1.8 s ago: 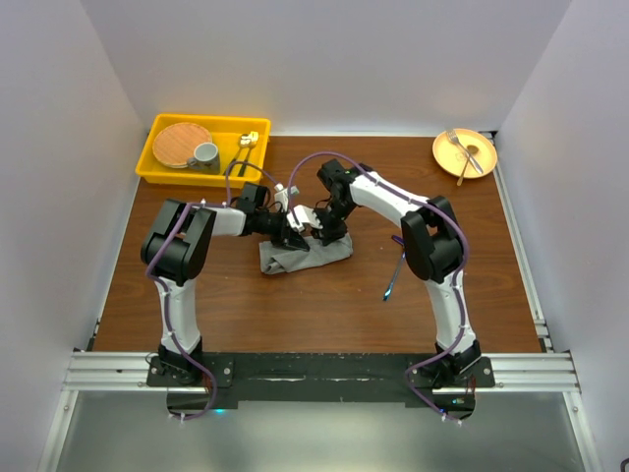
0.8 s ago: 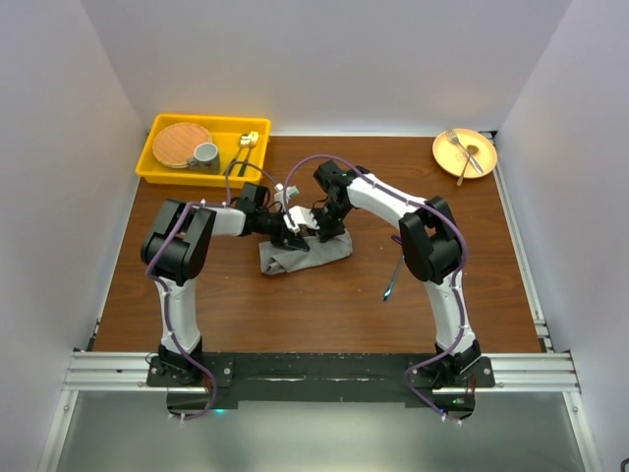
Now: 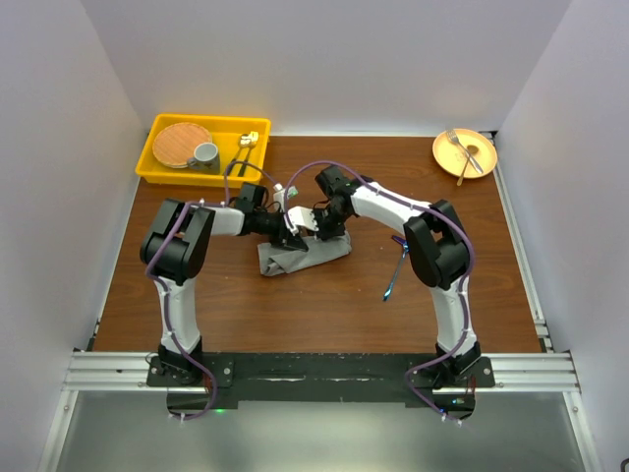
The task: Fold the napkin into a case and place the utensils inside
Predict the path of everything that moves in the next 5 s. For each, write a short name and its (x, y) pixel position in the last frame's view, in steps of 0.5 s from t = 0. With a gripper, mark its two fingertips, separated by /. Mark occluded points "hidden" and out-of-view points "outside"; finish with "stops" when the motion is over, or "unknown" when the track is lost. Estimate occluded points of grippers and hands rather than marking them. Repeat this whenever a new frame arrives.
robot's left gripper: (306, 249)/(306, 249) (291, 249)/(297, 249) (267, 241)/(275, 246) (277, 250)/(287, 259) (279, 256)/(282, 258) (280, 253)/(280, 253) (283, 252)/(283, 252) (284, 252)/(284, 252) (283, 252)/(284, 252) (282, 260)/(282, 260) (280, 263)/(280, 263)
robot's right gripper: (323, 238)/(323, 238) (323, 238)/(323, 238) (323, 238)/(323, 238) (323, 238)/(323, 238) (323, 238)/(323, 238) (323, 238)/(323, 238) (318, 230)/(317, 222) (323, 244)/(320, 218) (312, 246)/(309, 225) (309, 250)/(308, 248) (309, 261)/(307, 255)

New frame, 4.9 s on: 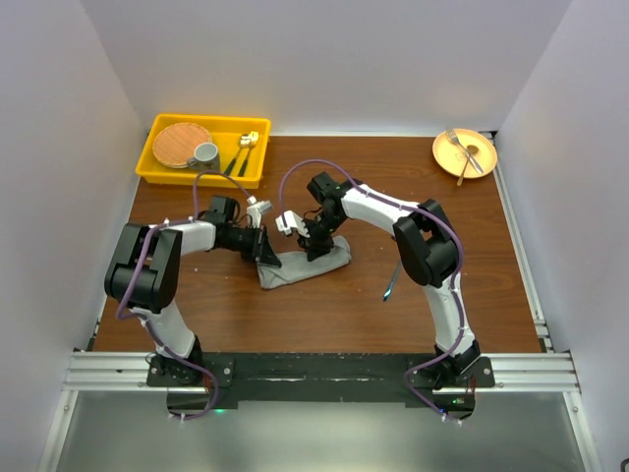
robot's left gripper: (280, 264)/(280, 264) (281, 263)/(281, 263) (282, 264)/(282, 264) (282, 264)/(282, 264) (264, 246)/(271, 244) (267, 253)/(268, 253) (277, 266)/(278, 265) (277, 266)/(278, 265) (280, 257)/(282, 256) (307, 259)/(308, 259) (309, 256)/(310, 256)
robot's right gripper: (309, 261)/(307, 255) (311, 263)/(308, 255) (307, 249)/(306, 243) (312, 263)/(312, 262) (311, 266)/(312, 266) (312, 265)/(312, 265) (310, 262)/(311, 262) (311, 242)/(312, 241) (316, 252)/(317, 251) (316, 251)/(317, 250) (330, 234)/(335, 229)

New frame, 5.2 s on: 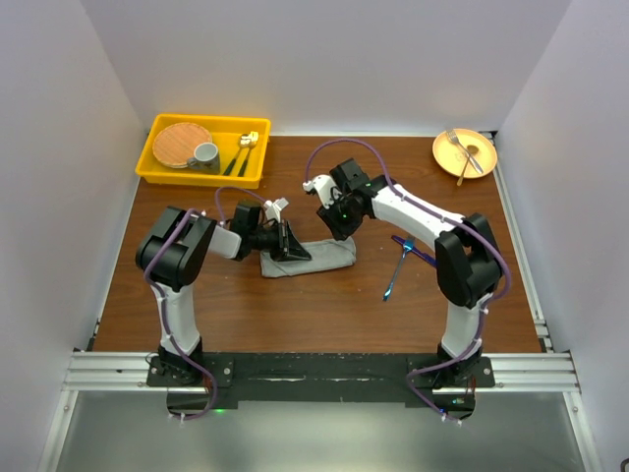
robot's left gripper: (309, 256)/(310, 256) (309, 256)/(310, 256) (309, 256)/(310, 256) (309, 256)/(310, 256) (309, 256)/(310, 256) (307, 251)/(310, 250) (286, 259)/(288, 257) (284, 218)/(290, 222) (289, 236)/(292, 247) (294, 246)/(295, 250) (296, 249)/(296, 250)
robot's right gripper: (336, 239)/(341, 233) (340, 246)/(341, 244) (338, 251)/(341, 248) (345, 236)/(350, 233) (344, 253)/(345, 252) (343, 256)/(345, 256) (345, 254)/(346, 254) (342, 255)/(344, 255) (334, 255)/(336, 254) (334, 256)/(336, 254) (324, 230)/(334, 221)

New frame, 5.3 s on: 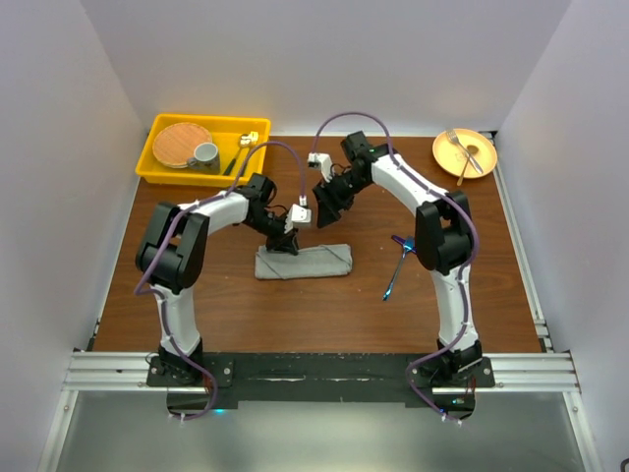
grey cloth napkin: (303, 262) (303, 262) (303, 262) (303, 262) (306, 254) (311, 236) (314, 225) (303, 256) (297, 270) stops
robot's left gripper: (298, 252)/(298, 252) (298, 251)/(298, 252) (299, 251)/(298, 252) (299, 251)/(299, 251) (297, 244)/(296, 253) (259, 202)/(265, 216) (248, 205)/(256, 217) (234, 215)/(244, 224) (232, 226)/(241, 235) (241, 251)/(243, 254) (254, 269)/(255, 271)
robot's right gripper: (318, 227)/(326, 216) (310, 250)/(315, 242) (310, 253)/(313, 249) (312, 256)/(314, 253) (314, 256)/(314, 256) (320, 224)/(320, 223) (318, 241)/(318, 240) (310, 261)/(310, 260) (303, 299)/(300, 284) (310, 262)/(311, 253) (328, 296)/(328, 290)

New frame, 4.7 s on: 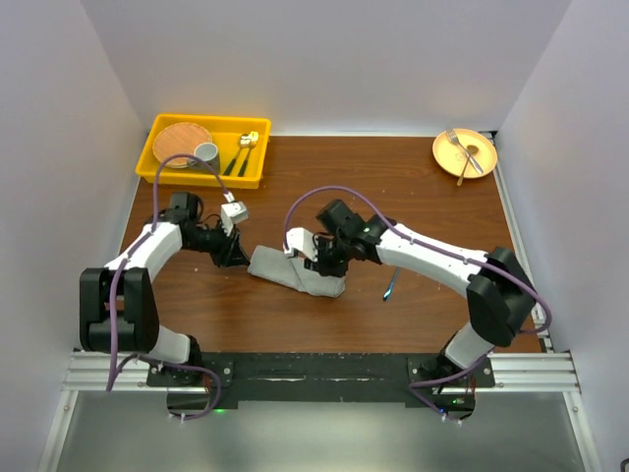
dark blue knife: hidden hidden hidden (426, 259) hidden hidden hidden (426, 259) (426, 259) (424, 257) (426, 244)
robot's left gripper: (248, 260)/(250, 262) (256, 270)/(257, 272) (267, 234)/(270, 239) (259, 234)/(264, 240) (277, 232)/(281, 237) (242, 173)/(264, 192) (220, 164)/(250, 172) (229, 181)/(256, 193) (232, 183)/(259, 196) (234, 185)/(260, 197) (238, 183)/(263, 196)
robot's right gripper: (321, 275)/(321, 268) (326, 298)/(326, 292) (317, 288)/(318, 272) (326, 281)/(328, 267) (313, 303)/(314, 289) (346, 232)/(366, 204) (401, 244)/(432, 236) (421, 253)/(439, 241) (414, 257)/(425, 246) (413, 254)/(415, 251) (418, 242)/(418, 242)

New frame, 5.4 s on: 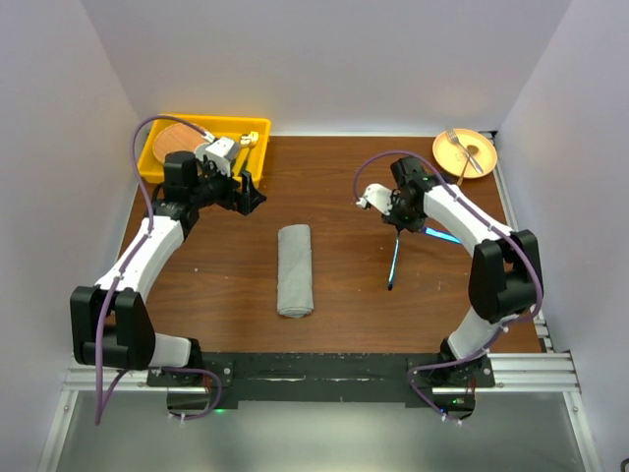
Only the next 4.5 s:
shiny blue fork: (395, 255) (360, 277) (348, 290) (346, 293) stops
dark blue knife: (428, 231) hidden hidden hidden hidden hidden hidden hidden (311, 208) (303, 188)
robot's left gripper: (240, 185)/(264, 197) (241, 187)/(265, 199) (244, 192)/(267, 203) (246, 203)/(268, 212) (240, 209)/(263, 217) (245, 209)/(264, 215) (280, 224)/(292, 230) (295, 231)/(304, 234) (306, 240)/(306, 240) (304, 215)/(304, 215)
robot's right gripper: (411, 228)/(411, 227) (382, 218)/(382, 217) (372, 213)/(372, 212) (334, 224)/(333, 224) (315, 225)/(314, 224) (305, 225)/(304, 225) (307, 218)/(306, 218) (307, 222)/(306, 221) (314, 224)/(295, 212) (322, 184)/(332, 159)

